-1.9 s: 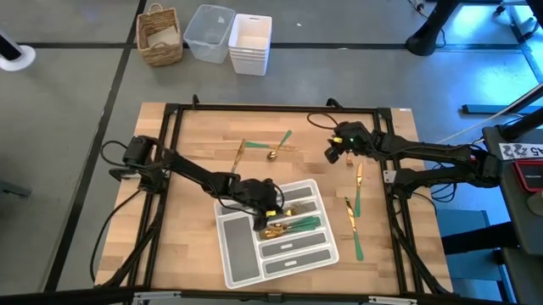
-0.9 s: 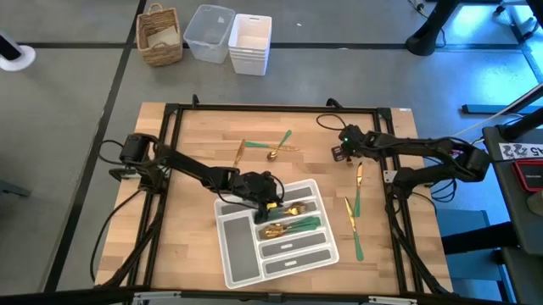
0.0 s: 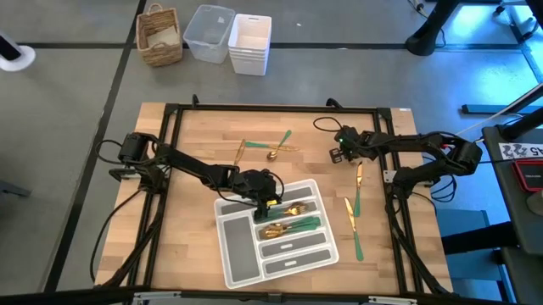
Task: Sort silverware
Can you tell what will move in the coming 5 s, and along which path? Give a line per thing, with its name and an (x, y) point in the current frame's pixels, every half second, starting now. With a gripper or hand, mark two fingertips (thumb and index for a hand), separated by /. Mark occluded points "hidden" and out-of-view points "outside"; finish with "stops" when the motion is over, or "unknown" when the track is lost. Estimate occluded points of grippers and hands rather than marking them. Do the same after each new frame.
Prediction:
gold fork with green handle: (348, 148) (331, 152) (314, 157) (300, 175) (294, 196) (294, 200) (292, 200) (291, 200) (290, 201) (290, 202) (286, 213)
human hand: outside outside outside outside outside (61, 97)/(53, 107) (43, 173)/(41, 183) outside outside outside outside
robot's left gripper: (282, 200)/(282, 202) (281, 196)/(281, 198) (267, 183)/(267, 185) (260, 167)/(260, 169) (257, 151)/(258, 153) (256, 152)/(257, 154) (256, 153)/(256, 155) (256, 153)/(256, 155) (256, 153)/(257, 155) (258, 165)/(259, 167) (258, 165)/(259, 167)
robot's right gripper: (347, 153)/(347, 152) (336, 150)/(336, 150) (317, 152)/(317, 152) (296, 175)/(296, 175) (288, 200)/(288, 200) (289, 204)/(289, 203) (287, 207)/(287, 201) (282, 208)/(281, 202) (282, 204)/(282, 198) (280, 207)/(280, 206) (278, 209)/(278, 209)

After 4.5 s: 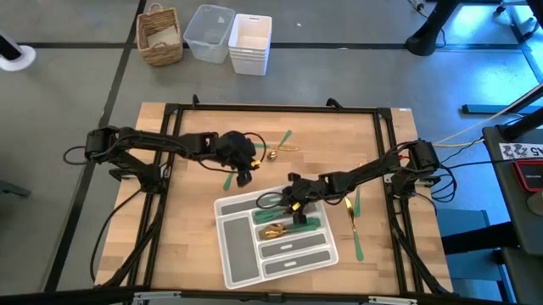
gold fork with green handle: (290, 202) (286, 213) stops
robot's left gripper: (258, 165)/(259, 167) (258, 165)/(259, 167) (258, 166)/(259, 168) (259, 178)/(260, 181) (263, 180)/(263, 182) (263, 185)/(263, 187) (274, 160)/(274, 162) (281, 141)/(282, 142) stops
robot's right gripper: (280, 207)/(280, 206) (278, 209)/(278, 209) (283, 204)/(283, 203) (281, 204)/(281, 203) (284, 202)/(284, 200) (282, 209)/(281, 203) (288, 192)/(288, 188) (316, 165)/(317, 161) (334, 157)/(336, 153) (341, 165)/(342, 161) (339, 166)/(340, 162)

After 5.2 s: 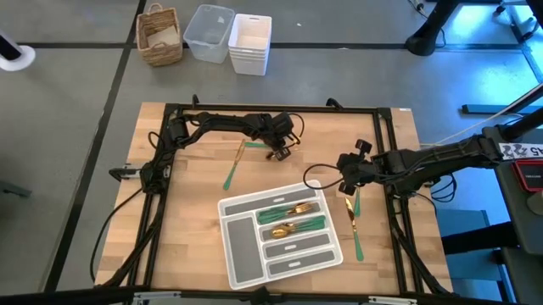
robot's left gripper: (280, 143)/(281, 144) (276, 145)/(277, 147) (273, 145)/(274, 146) (269, 152)/(270, 154) (271, 151)/(272, 153) (270, 149)/(272, 154) (268, 147)/(273, 151) (269, 149)/(274, 154) (271, 151)/(271, 152) (276, 152)/(277, 152) (284, 194)/(284, 194)

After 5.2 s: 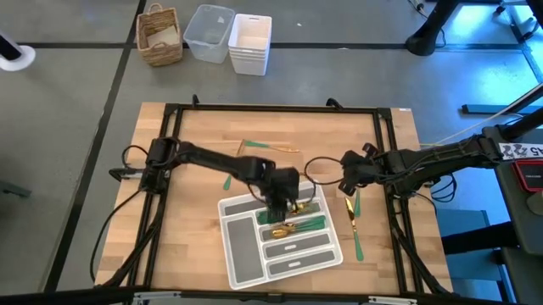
robot's left gripper: (288, 210)/(288, 210) (288, 224)/(288, 225) (288, 225)/(288, 227) (287, 226)/(287, 230) (286, 222)/(286, 225) (278, 215)/(278, 216) (263, 211)/(263, 211) (266, 226)/(266, 226) (269, 228)/(269, 229) (266, 226)/(266, 226) (281, 225)/(281, 225)
robot's right gripper: (343, 169)/(345, 165) (345, 170)/(348, 167) (348, 171)/(351, 169) (352, 186)/(355, 185) stops

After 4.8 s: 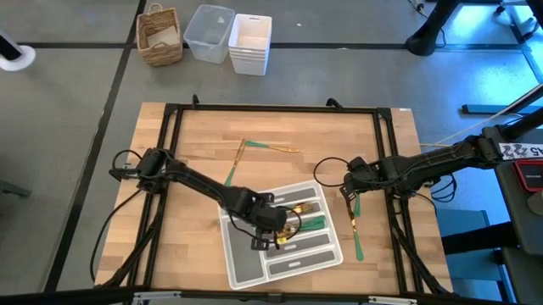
human hand: outside outside outside outside outside (40, 226)/(47, 236) (57, 105)/(63, 115) (65, 29)/(72, 38) outside outside outside
robot's left gripper: (274, 225)/(274, 225) (282, 228)/(282, 228) (265, 200)/(265, 200) (263, 169)/(263, 170) (266, 156)/(266, 156) (265, 153)/(265, 153) (262, 146)/(262, 146) (260, 147)/(260, 147) (261, 149)/(261, 149) (263, 157)/(263, 158) (264, 161)/(264, 161)
robot's right gripper: (352, 184)/(354, 182) (353, 190)/(356, 189) (350, 210)/(352, 208) (354, 225)/(357, 224) (359, 233)/(362, 232) (359, 231)/(362, 230) (355, 235)/(362, 231) (350, 231)/(357, 227) (352, 229)/(356, 227) stops

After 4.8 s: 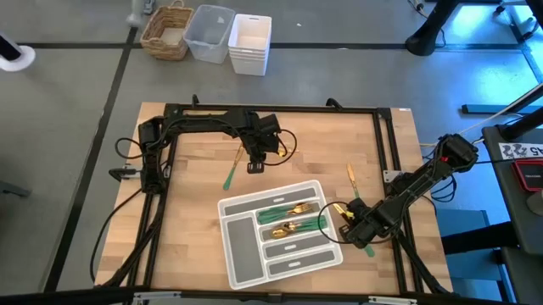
gold knife with green handle: (354, 230) (355, 230) (355, 230) (354, 230) (354, 230) (353, 230) (353, 230) (357, 227) (361, 222) stops
robot's left gripper: (264, 159)/(264, 160) (265, 163)/(265, 164) (272, 171)/(272, 171) (300, 195)/(300, 196) (299, 213)/(299, 213) (287, 213)/(287, 213) stops
robot's right gripper: (354, 228)/(354, 228) (355, 230)/(355, 229) (353, 229)/(353, 229) (353, 229)/(353, 229) (353, 229)/(353, 229) (350, 231)/(354, 229) (350, 230)/(353, 228) (357, 225)/(360, 223) (361, 220)/(364, 218) stops

